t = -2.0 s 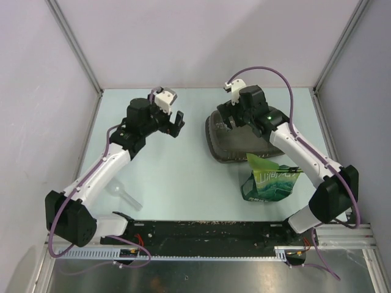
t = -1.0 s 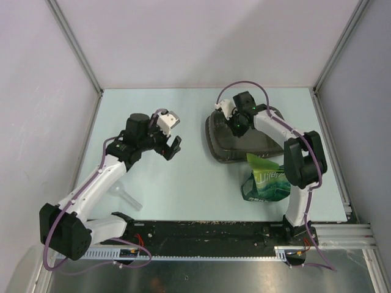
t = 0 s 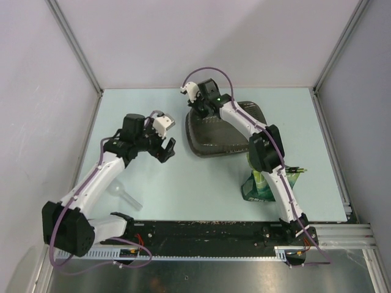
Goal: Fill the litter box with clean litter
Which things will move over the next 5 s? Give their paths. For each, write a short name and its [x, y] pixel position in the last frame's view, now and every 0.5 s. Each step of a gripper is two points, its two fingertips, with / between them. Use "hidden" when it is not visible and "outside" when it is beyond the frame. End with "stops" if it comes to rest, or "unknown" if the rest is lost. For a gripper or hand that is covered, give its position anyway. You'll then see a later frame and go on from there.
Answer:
dark grey litter box: [227, 129] [228, 129] [228, 127] [228, 121] stops
green litter bag: [269, 179] [269, 179] [269, 179] [269, 179] [269, 179] [269, 179] [269, 179] [265, 177] [229, 166] [225, 165] [224, 165]
black bag clip: [290, 170] [290, 170] [290, 170] [290, 170] [290, 170] [291, 169] [291, 168] [281, 158] [243, 148] [238, 146] [238, 146]
robot's left gripper: [162, 140]/[175, 153] [185, 148]/[194, 160] [191, 137]/[201, 148] [184, 128]/[195, 140] [194, 135]/[204, 149] [245, 133]/[248, 151] [266, 163]/[267, 175] [257, 163]/[257, 163] [218, 152]/[218, 152] [213, 147]/[214, 154] [214, 151]/[214, 151]
robot's right gripper: [197, 114]/[197, 114] [231, 105]/[244, 95] [259, 153]/[269, 140] [266, 162]/[270, 146] [266, 169]/[269, 152] [271, 120]/[290, 114] [276, 117]/[295, 113] [274, 120]/[291, 117] [258, 130]/[270, 122] [245, 157]/[251, 140] [237, 157]/[238, 141]

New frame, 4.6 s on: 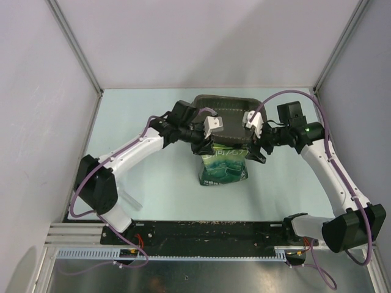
green litter bag: [224, 165] [224, 165] [224, 164] [224, 164] [224, 163] [224, 162] [224, 162] [224, 161] [224, 160] [224, 157] [223, 153]
black bag clip: [238, 146] [238, 146] [238, 145] [241, 140] [256, 129] [280, 160] [283, 164] stops
robot's left gripper: [214, 147]/[215, 153] [214, 151]/[214, 151] [214, 150]/[214, 150] [214, 149]/[214, 149] [214, 149]/[214, 149] [214, 148]/[214, 148] [214, 148]/[214, 148] [204, 115]/[213, 126] [189, 138]/[198, 135] [206, 139]/[207, 139] [207, 132]/[207, 132]
robot's right gripper: [246, 157]/[250, 139] [234, 156]/[235, 141] [233, 152]/[233, 142] [234, 144]/[234, 143] [266, 124]/[267, 123] [284, 155]/[285, 156] [281, 164]/[285, 165] [286, 152]/[302, 155] [264, 142]/[279, 139] [262, 143]/[276, 139] [238, 132]/[248, 123]

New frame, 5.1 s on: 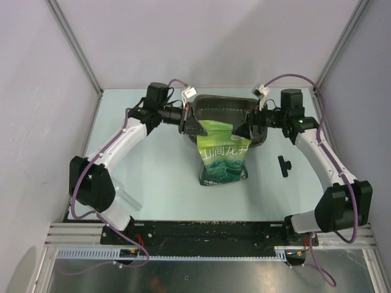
robot's left gripper: [207, 133]/[207, 133] [206, 133]/[206, 133] [214, 126]/[216, 134] [220, 131]/[220, 131] [221, 132]/[221, 132] [220, 133]/[220, 133] [219, 133]/[219, 133] [218, 137]/[218, 137] [219, 137]/[219, 137] [213, 131]/[213, 131] [213, 130]/[213, 130]
robot's right gripper: [233, 132]/[242, 122] [220, 128]/[222, 126] [220, 126]/[220, 126] [221, 128]/[223, 125] [235, 116]/[247, 110] [237, 130]/[248, 126] [236, 137]/[248, 132] [238, 137]/[250, 134] [252, 139]/[258, 137] [243, 133]/[243, 133] [243, 126]/[243, 126]

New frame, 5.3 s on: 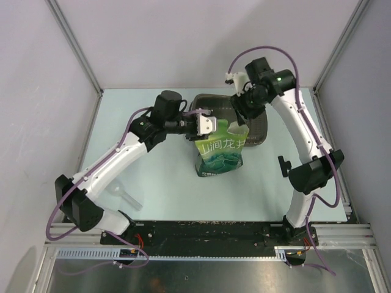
clear plastic scoop: [122, 193] [122, 193] [122, 193] [122, 193] [122, 193] [123, 191] [131, 174] [144, 147] [165, 129] [176, 124] [179, 121]
robot's left gripper: [213, 120]/[213, 133] [142, 111]/[161, 125] [122, 161]/[132, 179] [131, 179]/[128, 197] [116, 176]/[114, 196] [120, 180]/[118, 194] [122, 169]/[123, 182] [140, 141]/[146, 151] [164, 128]/[169, 137] [175, 128]/[180, 135] [175, 123]/[180, 130]
robot's right gripper: [239, 124]/[246, 119] [247, 107]/[262, 100] [234, 113]/[247, 106] [234, 118]/[247, 110] [235, 117]/[247, 109] [234, 118]/[246, 109] [233, 116]/[245, 107] [225, 113]/[235, 98] [192, 124]/[195, 105] [182, 124]/[183, 109] [184, 111]/[185, 107]

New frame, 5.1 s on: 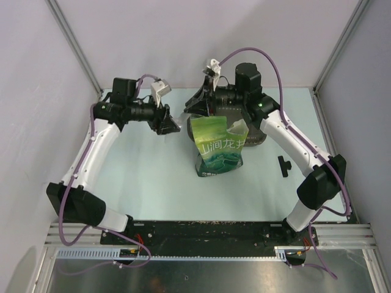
clear plastic scoop: [179, 120] [194, 100] [199, 99] [203, 97] [204, 96] [205, 92] [205, 89] [206, 88] [200, 92] [204, 103] [204, 108]
robot's left gripper: [174, 120]/[180, 129] [182, 106]/[192, 123] [187, 88]/[196, 102] [199, 89]/[199, 89] [173, 73]/[188, 89] [189, 79]/[200, 96] [200, 79]/[204, 87] [202, 78]/[202, 78] [198, 92]/[198, 92] [205, 98]/[205, 98] [209, 102]/[209, 102]
robot's right gripper: [185, 109]/[186, 105] [212, 78]/[214, 78] [213, 82]/[216, 83] [217, 81]/[220, 82] [220, 77]/[223, 78] [223, 72]/[226, 73] [222, 71]/[225, 72] [224, 65]/[235, 67] [240, 75]/[248, 68] [224, 86]/[230, 84] [217, 93]/[221, 93]

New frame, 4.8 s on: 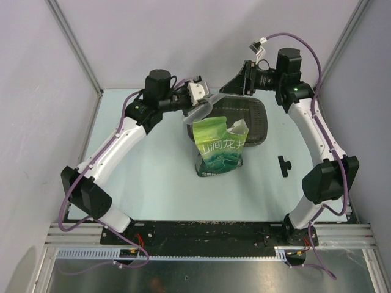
clear plastic scoop: [204, 108] [205, 108] [206, 108] [210, 103] [217, 96] [238, 93] [246, 105] [246, 112] [245, 119] [242, 126] hidden
robot's left gripper: [209, 100]/[209, 100] [210, 100]/[210, 100] [211, 99]/[211, 99] [211, 99]/[211, 99] [205, 89]/[212, 107] [202, 106]/[209, 123] [209, 126]/[210, 127] [209, 126]/[209, 126] [211, 129]/[211, 129] [213, 131]/[213, 131] [213, 132]/[213, 132]
robot's right gripper: [219, 91]/[224, 90] [216, 94]/[219, 94] [217, 94]/[220, 93] [219, 94]/[220, 94] [226, 86]/[228, 86] [248, 81]/[251, 80] [252, 94]/[256, 93] [256, 100]/[260, 99] [246, 111]/[249, 108] [240, 121]/[244, 120] [233, 133]/[237, 132]

